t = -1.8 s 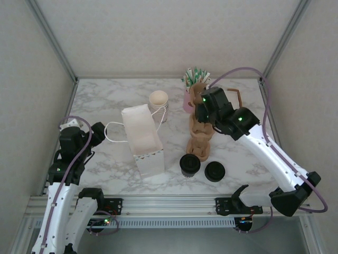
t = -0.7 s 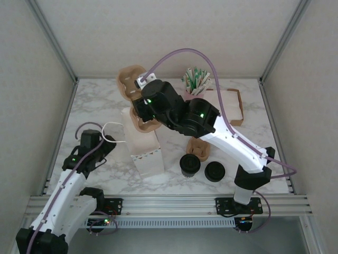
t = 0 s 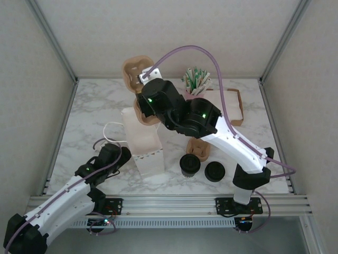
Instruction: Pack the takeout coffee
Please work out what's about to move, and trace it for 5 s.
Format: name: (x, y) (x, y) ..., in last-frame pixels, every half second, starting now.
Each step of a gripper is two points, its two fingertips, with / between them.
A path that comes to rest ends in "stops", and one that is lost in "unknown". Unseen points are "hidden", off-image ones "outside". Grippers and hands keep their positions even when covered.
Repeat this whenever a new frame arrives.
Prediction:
brown pulp cup carrier: (142, 91) (145, 85) (134, 103) (141, 117) (146, 122) (148, 125) (150, 128) (151, 130) stops
white paper bag with handles: (144, 140) (147, 141) (152, 143) stops
robot's left gripper: (117, 159)/(127, 152) (125, 162)/(134, 155) (131, 165)/(142, 159) (123, 158)/(136, 152) (102, 141)/(120, 136) (93, 127)/(112, 121) (99, 114)/(116, 108) (105, 114)/(120, 108) (107, 114)/(122, 109) (108, 114)/(123, 109) (110, 115)/(125, 110)
robot's right gripper: (142, 93)/(149, 90) (146, 88)/(153, 85) (135, 105)/(141, 101) (140, 119)/(145, 116) (144, 122)/(149, 118) (147, 125)/(152, 122) (148, 127)/(153, 123) (148, 130)/(153, 126) (149, 131)/(154, 128) stops

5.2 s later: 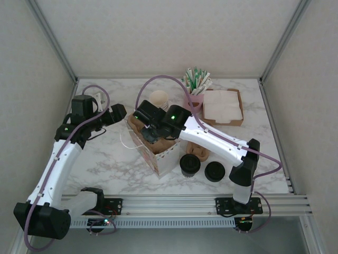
brown pulp cup carrier: (151, 133) (152, 134) (152, 137) (153, 139) (153, 140) (153, 142) (154, 144) (154, 146) stops
robot's right gripper: (149, 134)/(153, 131) (150, 136)/(154, 133) (151, 138)/(155, 135) (151, 140)/(155, 137) (151, 142)/(155, 139) (153, 145)/(157, 142) (153, 149)/(157, 146) (154, 153)/(158, 150) (154, 156)/(159, 153) (154, 157)/(159, 154) (150, 154)/(160, 149)

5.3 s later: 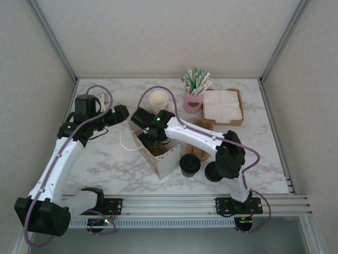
robot's right gripper: (145, 145)/(157, 139) (140, 131)/(153, 124) (144, 114)/(162, 105) (187, 123)/(210, 115) (191, 155)/(210, 151) (182, 164)/(200, 161) (182, 165)/(199, 162) (183, 164)/(199, 161) (185, 166)/(200, 163) (185, 168)/(201, 165) (184, 170)/(201, 166)

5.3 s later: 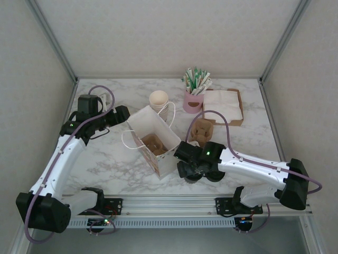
black lidded coffee cup: (193, 171) (193, 171) (193, 171) (193, 170) (194, 166) (202, 150) (186, 124) (172, 125) (158, 127) (150, 129) (152, 131)
robot's left gripper: (115, 118)/(129, 113) (115, 118)/(129, 113) (115, 118)/(129, 113) (115, 118)/(130, 113) (115, 118)/(129, 113) (113, 118)/(127, 113) (112, 115)/(127, 110) (97, 117)/(113, 110) (105, 123)/(121, 116) (111, 123)/(126, 117) (113, 123)/(128, 117)
robot's right gripper: (184, 171)/(201, 167) (185, 172)/(202, 167) (186, 171)/(202, 167) (186, 170)/(200, 166) (188, 165)/(202, 161) (203, 151)/(217, 146) (186, 128)/(201, 121) (156, 118)/(171, 109) (144, 126)/(157, 116) (144, 130)/(156, 121) (144, 132)/(156, 123)

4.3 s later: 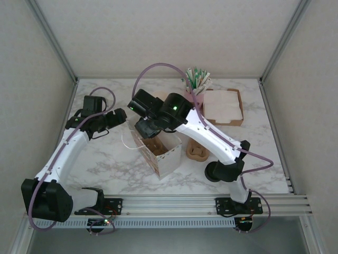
black lidded coffee cup: (150, 128) (151, 130) (152, 133) (154, 136) (154, 136) (154, 138) (153, 138) (153, 139) (153, 140) stops
robot's right gripper: (144, 129)/(157, 119) (143, 131)/(155, 122) (145, 134)/(157, 125) (147, 135)/(158, 127) (146, 135)/(157, 127) (145, 137)/(156, 129) (146, 137)/(158, 129) (145, 137)/(156, 130) (146, 140)/(157, 133) (146, 142)/(157, 135) (146, 143)/(157, 136)

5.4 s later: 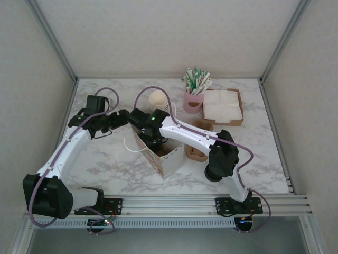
robot's right gripper: (147, 144)/(157, 137) (147, 145)/(158, 138) (147, 144)/(158, 137) (147, 145)/(161, 137) (146, 143)/(161, 135) (146, 142)/(161, 133) (144, 138)/(160, 129) (143, 135)/(160, 126) (143, 132)/(161, 123) (144, 130)/(161, 121) (147, 127)/(165, 118)

